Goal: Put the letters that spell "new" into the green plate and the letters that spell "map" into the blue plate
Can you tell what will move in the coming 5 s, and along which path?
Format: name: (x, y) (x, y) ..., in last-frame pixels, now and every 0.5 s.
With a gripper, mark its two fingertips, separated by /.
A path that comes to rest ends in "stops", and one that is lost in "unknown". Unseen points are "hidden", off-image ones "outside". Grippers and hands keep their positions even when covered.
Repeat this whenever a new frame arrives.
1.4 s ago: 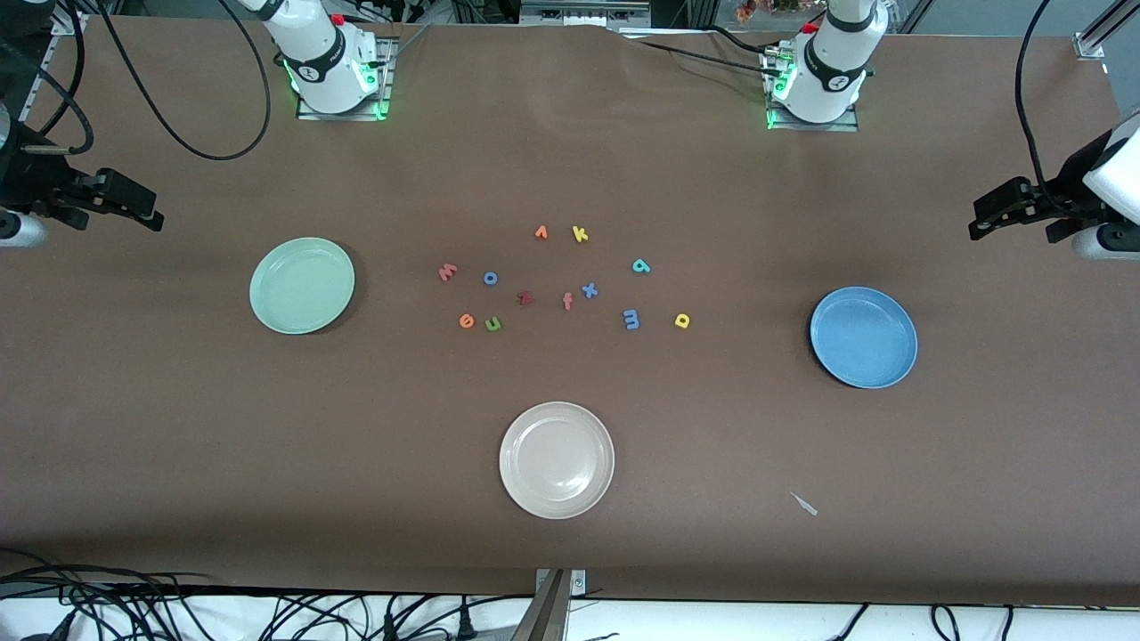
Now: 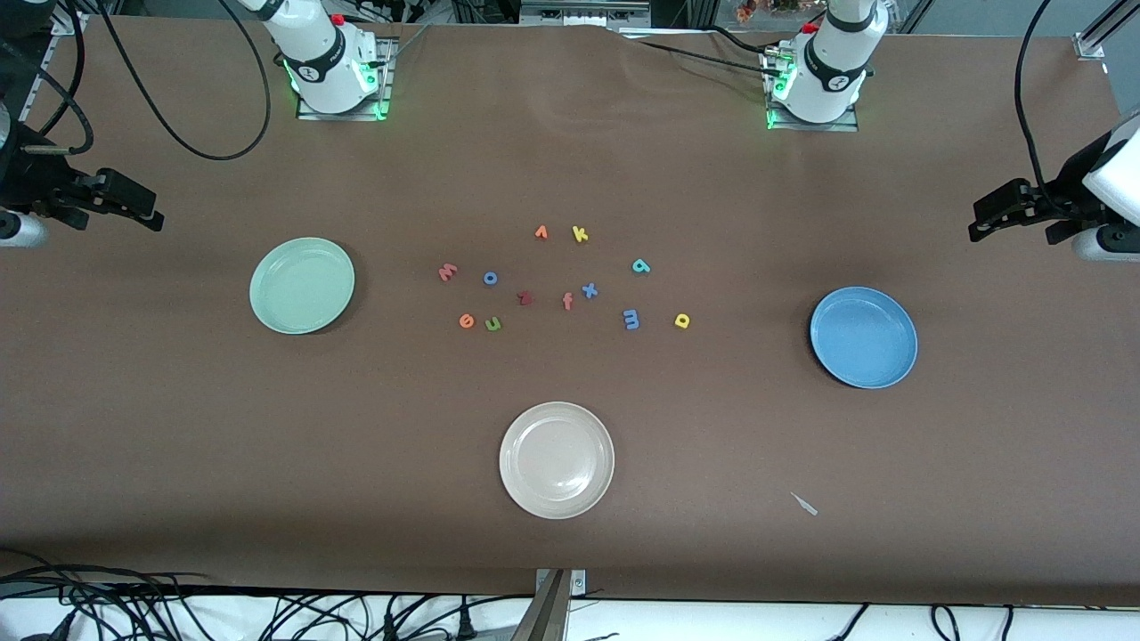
robot's left gripper: (972, 234)/(1044, 237) (972, 235)/(1044, 237) (972, 235)/(1043, 237) (969, 238)/(1040, 240) (921, 264)/(986, 268) (801, 280)/(856, 293) (714, 302)/(764, 312) (670, 303)/(717, 309) (663, 310)/(707, 316) (671, 315)/(710, 322) (671, 320)/(705, 325)
robot's right gripper: (89, 224)/(158, 225) (89, 224)/(158, 225) (89, 224)/(158, 225) (91, 225)/(160, 226) (167, 244)/(230, 240) (293, 272)/(347, 280) (400, 257)/(439, 284) (427, 268)/(452, 298) (432, 264)/(452, 289) (436, 263)/(451, 282) (444, 267)/(452, 276)

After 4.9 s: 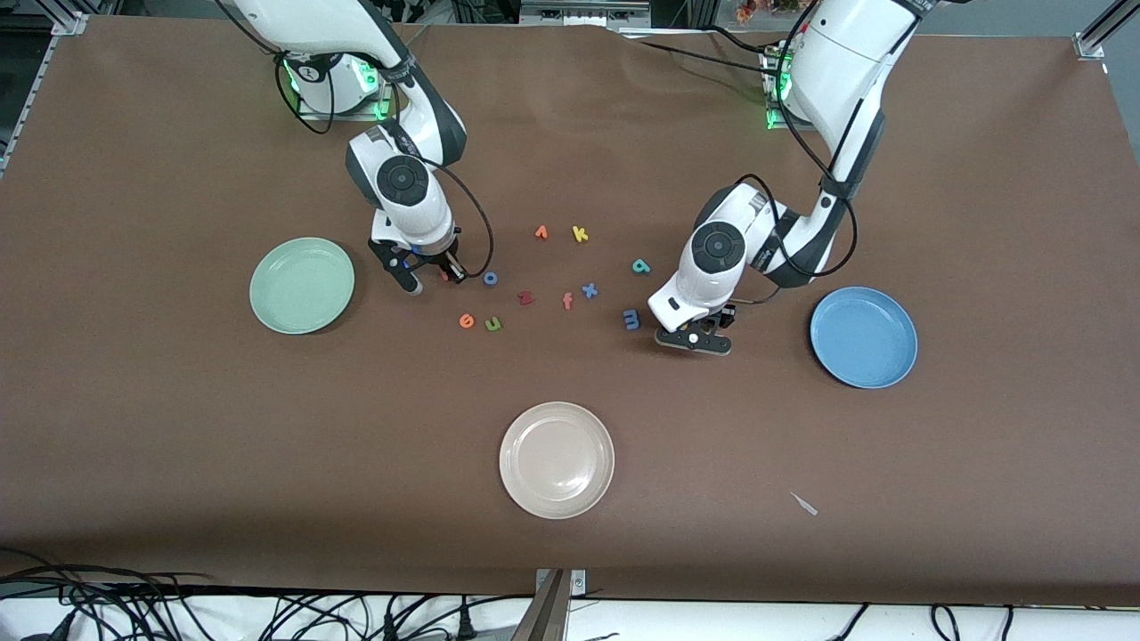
red letter w: (445, 272) hidden hidden (319, 267) hidden hidden (319, 267) stops
robot's left gripper: (671, 319)/(706, 325) (672, 321)/(703, 326) (671, 324)/(699, 327) (671, 324)/(696, 327) (671, 325)/(692, 327) (671, 324)/(688, 326) (672, 324)/(686, 326) (683, 323)/(697, 325) (742, 325)/(756, 329) (840, 329)/(853, 336) (855, 320)/(875, 334)
robot's right gripper: (445, 267)/(453, 276) (389, 270)/(399, 279) (292, 262)/(305, 268) (293, 258)/(315, 267) (304, 271)/(346, 290) (389, 290)/(424, 321) (441, 306)/(465, 341) (464, 312)/(481, 337) (467, 318)/(478, 335) (467, 323)/(474, 333) (385, 312)/(395, 322)

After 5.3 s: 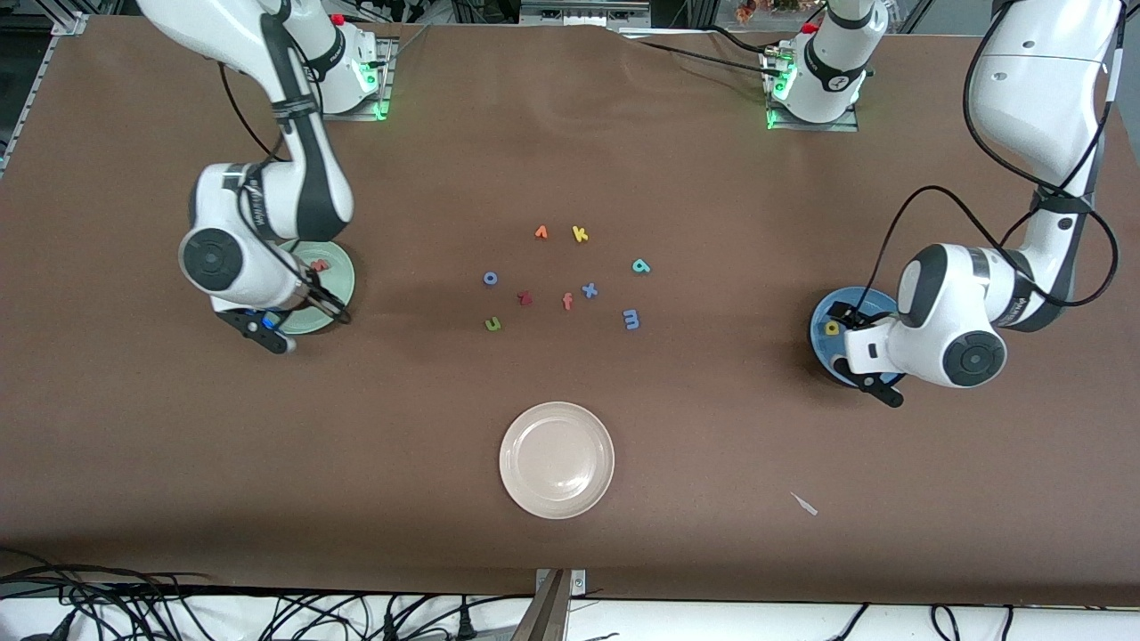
green letter n: (493, 324) (493, 324) (493, 324) (493, 324) hidden hidden hidden hidden hidden hidden (322, 294)
blue letter m: (631, 319) (631, 319) (631, 319) hidden hidden hidden hidden hidden hidden hidden (846, 320)
robot's left gripper: (835, 316)/(873, 340) (754, 314)/(799, 328) (668, 311)/(714, 309) (620, 309)/(663, 299) (610, 320)/(652, 310) (618, 322)/(648, 315) (625, 322)/(638, 319) (668, 321)/(681, 319) (764, 317)/(778, 320) (850, 321)/(863, 328) (848, 309)/(876, 324)
robot's right gripper: (317, 292)/(329, 300) (274, 275)/(293, 285) (288, 280)/(329, 300) (387, 295)/(424, 323) (463, 301)/(491, 330) (478, 313)/(499, 337) (484, 316)/(499, 334) (489, 321)/(497, 330) (425, 317)/(436, 326) (313, 297)/(326, 303) (302, 288)/(321, 296)

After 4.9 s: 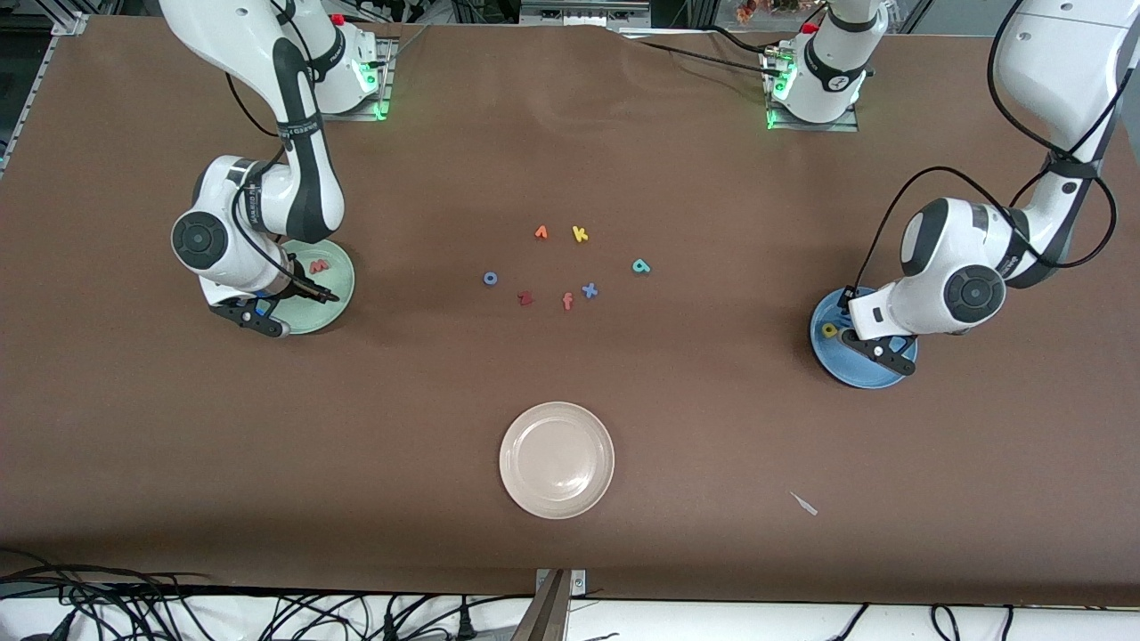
robot's left gripper: (848, 310)/(872, 323) (773, 295)/(819, 308) (676, 273)/(722, 273) (627, 269)/(668, 256) (628, 279)/(663, 257) (620, 279)/(648, 260) (628, 276)/(641, 267) (629, 277)/(640, 270) (662, 289)/(674, 283) (731, 308)/(746, 307) (808, 321)/(822, 325)
robot's right gripper: (303, 288)/(319, 295) (284, 285)/(329, 303) (212, 264)/(269, 275) (151, 250)/(217, 258) (78, 232)/(147, 235) (67, 201)/(138, 202) (82, 203)/(152, 202) stops

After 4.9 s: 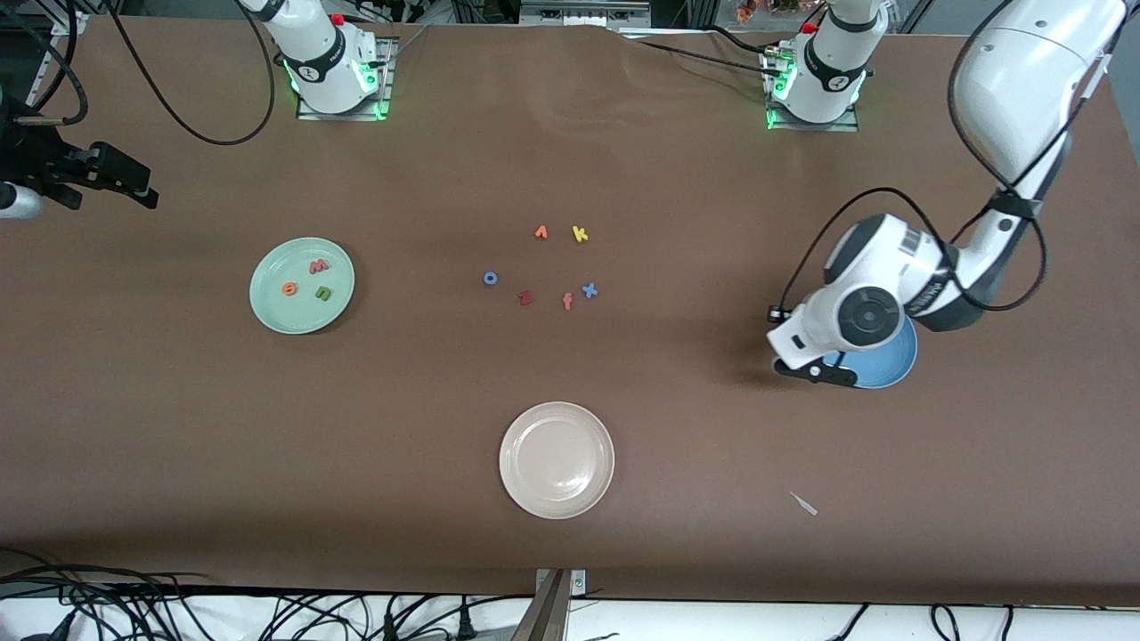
robot's left gripper: (790, 319)/(805, 322) (846, 323)/(859, 330) (850, 317)/(887, 339) (880, 310)/(929, 333) (922, 291)/(980, 302) (954, 253)/(1022, 253) (975, 217)/(1050, 217) stops

